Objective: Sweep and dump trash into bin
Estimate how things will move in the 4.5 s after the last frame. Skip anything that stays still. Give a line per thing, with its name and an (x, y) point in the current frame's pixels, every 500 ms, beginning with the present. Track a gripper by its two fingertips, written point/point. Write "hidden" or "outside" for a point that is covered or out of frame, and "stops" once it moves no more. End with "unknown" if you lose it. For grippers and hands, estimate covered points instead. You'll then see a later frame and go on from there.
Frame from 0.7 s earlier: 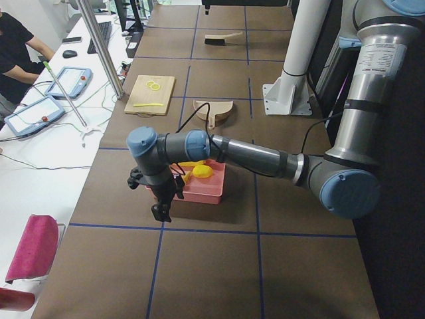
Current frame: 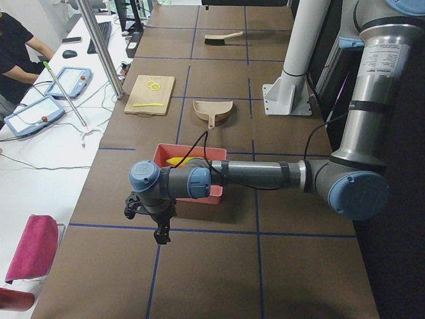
robot's left gripper: (168, 242)/(174, 218) (171, 234)/(175, 210) (172, 233)/(175, 209) (178, 237)/(180, 213) (178, 237)/(181, 213) (178, 236)/(181, 212) (180, 238)/(183, 214) stops
robot's right gripper: (208, 11)/(209, 7) (209, 9)/(211, 4) (212, 9)/(214, 4) (211, 4)/outside stops

